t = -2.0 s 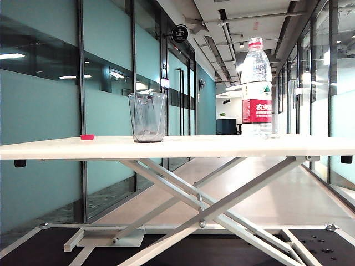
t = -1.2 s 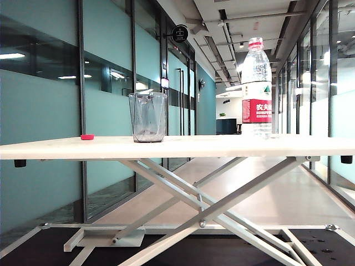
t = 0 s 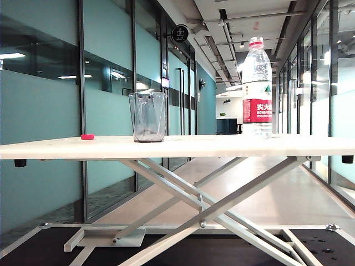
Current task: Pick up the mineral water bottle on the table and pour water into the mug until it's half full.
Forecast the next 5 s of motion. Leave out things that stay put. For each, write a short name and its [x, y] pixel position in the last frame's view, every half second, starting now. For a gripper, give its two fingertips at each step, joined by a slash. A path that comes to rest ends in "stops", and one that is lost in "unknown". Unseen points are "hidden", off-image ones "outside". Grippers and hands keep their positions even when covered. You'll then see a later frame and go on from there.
clear water bottle with red label: [257, 90] [257, 90] [257, 90] [257, 90] [257, 90] [256, 90] [256, 90] [256, 90] [256, 90] [238, 91] [215, 93]
robot's right gripper: outside outside [311, 32]/[345, 48] [261, 85]/[288, 97] [248, 103]/[272, 111] [241, 105]/[263, 112] [236, 104]/[259, 109] [237, 104]/[261, 109] [243, 105]/[254, 108] [225, 106]/[236, 105] [202, 106]/[213, 101]

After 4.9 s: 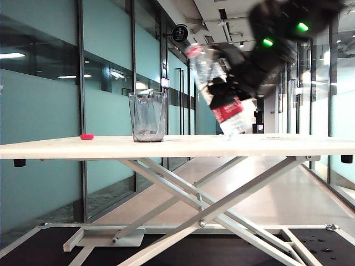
clear water bottle with red label: [217, 93] [210, 95] [213, 98] [215, 95] [216, 90] [214, 87] [211, 84] [210, 83] [210, 83] [210, 83] [206, 77]
robot's right gripper: [208, 107]/[220, 104] [203, 108]/[213, 98] [219, 113]/[225, 101] [225, 106]/[227, 92] [225, 102]/[226, 88] [222, 98]/[222, 83] [218, 95]/[218, 80] [220, 94]/[220, 79] [220, 93]/[219, 78] [220, 93]/[219, 78] [207, 91]/[214, 79]

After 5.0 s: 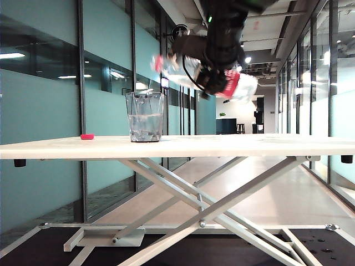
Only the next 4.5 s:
clear water bottle with red label: [206, 77] [210, 63] [211, 72] [205, 90] stops
robot's right gripper: [208, 92]/[215, 79] [199, 70]/[213, 68] [198, 92]/[210, 94] [188, 103]/[206, 106] [187, 88]/[210, 95] [225, 65]/[249, 75] [289, 50]/[289, 50] outside outside outside

